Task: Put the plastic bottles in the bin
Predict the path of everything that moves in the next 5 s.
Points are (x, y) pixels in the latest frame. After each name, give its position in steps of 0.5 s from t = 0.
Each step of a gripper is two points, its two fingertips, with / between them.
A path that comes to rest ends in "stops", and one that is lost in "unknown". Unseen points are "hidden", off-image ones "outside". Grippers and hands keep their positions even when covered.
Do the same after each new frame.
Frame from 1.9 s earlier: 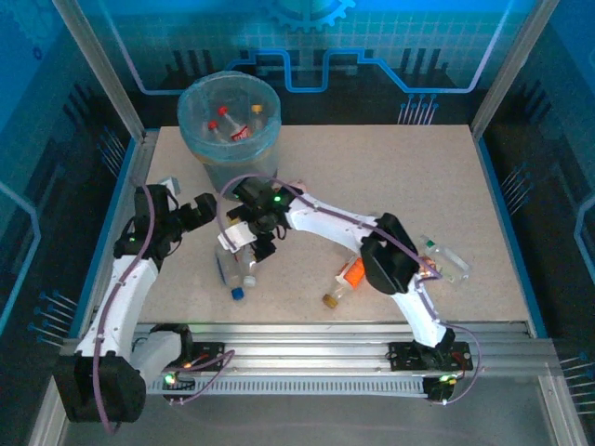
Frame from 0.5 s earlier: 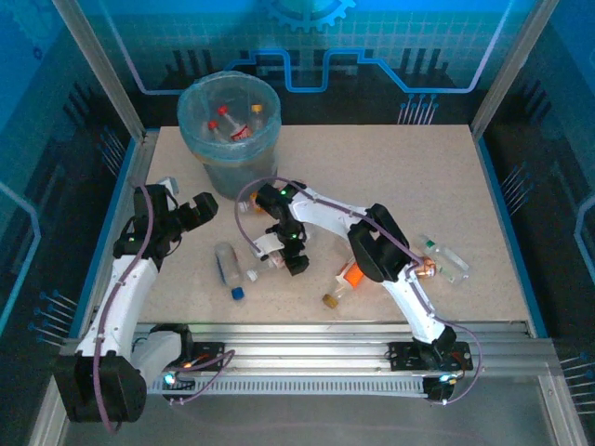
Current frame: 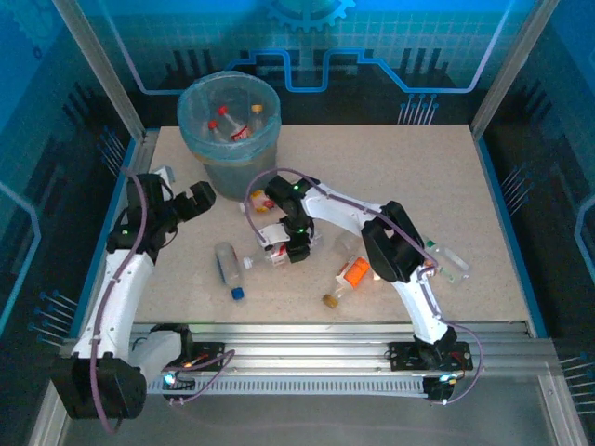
clear bottle with white cap and red-white label: (284, 250) (297, 230) (314, 199) (317, 193) (317, 195) (285, 148) (246, 107) (231, 106) (216, 106) (211, 118) (219, 133)
robot's left gripper: (180, 206)/(208, 191) (197, 168)/(223, 160) (271, 160)/(286, 166) (291, 168)/(296, 171) (292, 163)/(297, 166) (285, 151)/(291, 152) (210, 70)/(218, 68) (202, 75)/(211, 74) (190, 63)/(200, 61) (185, 74)/(196, 73) (211, 110)/(220, 110)
robot's right gripper: (293, 259)/(286, 242) (299, 241)/(299, 223) (317, 210)/(324, 191) (318, 210)/(325, 190) (318, 216)/(325, 196) (312, 218)/(328, 182) (330, 213)/(354, 179) (310, 216)/(332, 185) (303, 222)/(323, 190) (300, 225)/(320, 193) (296, 231)/(314, 198)

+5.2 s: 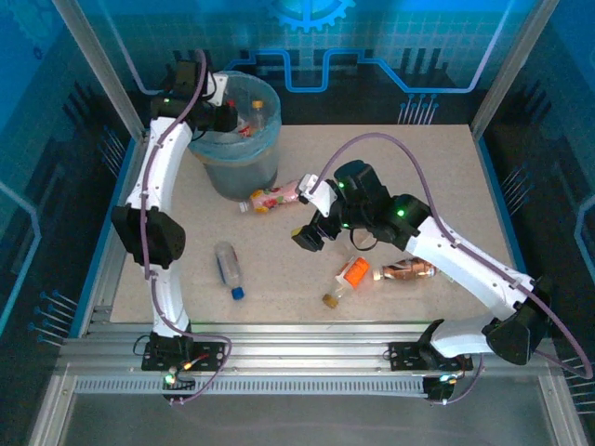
robot's left gripper: (223, 120)/(232, 121) (221, 120)/(236, 121) (209, 103)/(228, 102) (215, 105)/(223, 104) (218, 122)/(232, 121) (210, 102)/(225, 101) (222, 122)/(223, 122) (227, 119)/(229, 119) (202, 111)/(213, 112) (218, 190)/(231, 194) (248, 210)/(261, 216)
robot's right gripper: (295, 232)/(313, 199) (296, 234)/(314, 201) (306, 240)/(324, 206) (306, 241)/(324, 208) (305, 242)/(323, 208) (303, 244)/(320, 211) (301, 242)/(318, 209) (300, 241)/(318, 208) (334, 199)/(366, 185) (350, 210)/(379, 190) (375, 229)/(402, 205)

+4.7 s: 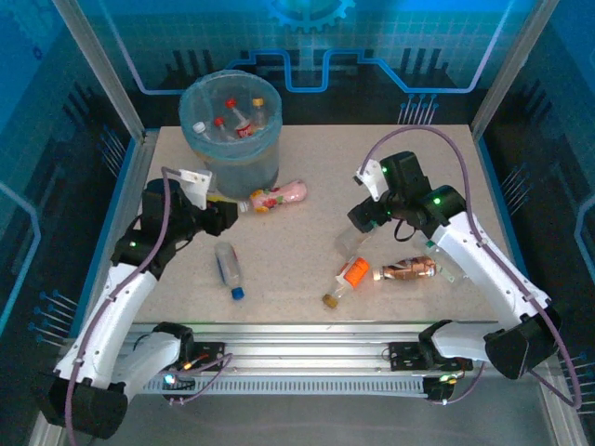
pink fruit-label bottle: (275, 197) (275, 197) (275, 197) (274, 200) (278, 208) (289, 216) (297, 210) (305, 210) (306, 208) (280, 158) (263, 145)
robot's left gripper: (224, 200)/(237, 204) (245, 206)/(262, 213) (227, 202)/(248, 200) (215, 195)/(235, 190) (211, 193)/(231, 187) (216, 176)/(235, 171) (256, 181)/(270, 178) (273, 182)/(279, 180) (277, 178)/(278, 178) (253, 149)/(258, 147) (186, 48)/(195, 45)
robot's right gripper: (357, 213)/(386, 189) (362, 232)/(385, 206) (302, 206)/(314, 176) (282, 208)/(286, 180) (286, 218)/(285, 201) (299, 226)/(302, 211) (302, 220)/(309, 205) (307, 227)/(316, 212) (306, 226)/(316, 210) (296, 217)/(319, 193) (291, 208)/(317, 184)

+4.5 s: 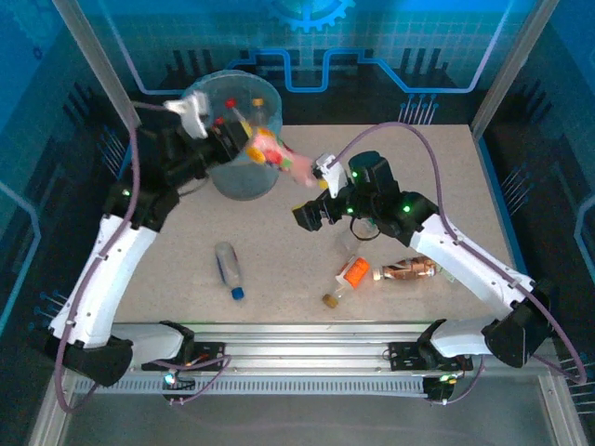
pink fruit-label bottle: (280, 158) (263, 145) (246, 133) (230, 121) (231, 125) (232, 130) stops
robot's left gripper: (240, 130)/(245, 128) (187, 46)/(196, 43) (204, 70)/(214, 69) (223, 102)/(231, 103) (232, 121)/(239, 122) (230, 122)/(248, 124) (224, 101)/(247, 102) (223, 125)/(240, 124) (213, 99)/(237, 97) (237, 118)/(265, 131) (300, 205)/(308, 238)
robot's right gripper: (295, 209)/(319, 186) (285, 211)/(311, 186) (260, 182)/(291, 164) (268, 188)/(300, 173) (276, 195)/(307, 180) (278, 193)/(310, 179) (277, 195)/(309, 181) (278, 195)/(310, 181) (298, 186)/(331, 172) (371, 246)/(390, 207) (405, 286)/(409, 250)

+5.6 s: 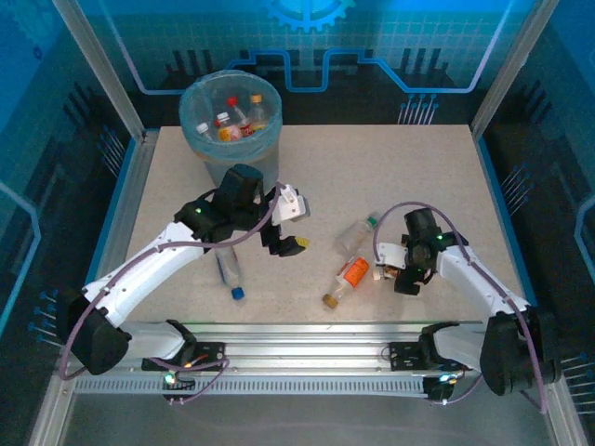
brown coffee bottle: (406, 269) (406, 269) (405, 269) (406, 267) (415, 256) (407, 246) (388, 235) (371, 230) (364, 227) (365, 225) (361, 214)
robot's left gripper: (300, 206)/(307, 241) (304, 210)/(310, 246) (300, 212)/(306, 249) (295, 211)/(301, 248) (300, 194)/(310, 227) (324, 173)/(338, 197) (331, 158)/(342, 175) (344, 174)/(348, 191) (351, 191)/(351, 209) (352, 197)/(352, 209) (353, 191)/(355, 202)
robot's right gripper: (400, 284)/(405, 251) (398, 282)/(404, 251) (394, 279)/(398, 257) (394, 273)/(398, 260) (401, 257)/(409, 244) (392, 244)/(402, 233) (375, 231)/(384, 220) (358, 228)/(365, 216) (349, 224)/(357, 211) (350, 222)/(358, 208) (349, 220)/(357, 205)

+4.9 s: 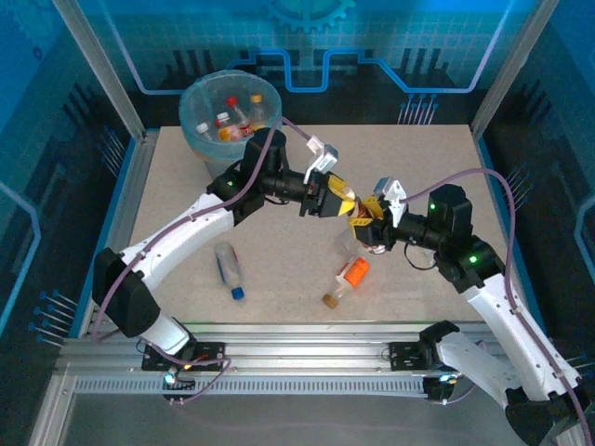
brown coffee bottle: (365, 223) (349, 190) (333, 156) (308, 143) (274, 133) (240, 123) (237, 122) (243, 123) (245, 130) hidden hidden
robot's left gripper: (353, 196)/(353, 204) (355, 190)/(356, 198) (339, 159)/(343, 166) (230, 70)/(239, 69) (198, 65)/(208, 62) (211, 93)/(220, 91) (218, 99)/(228, 98) (234, 102)/(243, 101) (241, 126)/(250, 125) (242, 130)/(253, 130) (226, 92)/(245, 90)
robot's right gripper: (350, 220)/(359, 206) (348, 219)/(357, 204) (350, 214)/(376, 185) (333, 199)/(361, 171) (317, 197)/(347, 175) (319, 200)/(350, 179) (317, 202)/(347, 181) (315, 203)/(345, 183) (314, 206)/(344, 185) (312, 206)/(342, 186) (319, 200)/(351, 182)

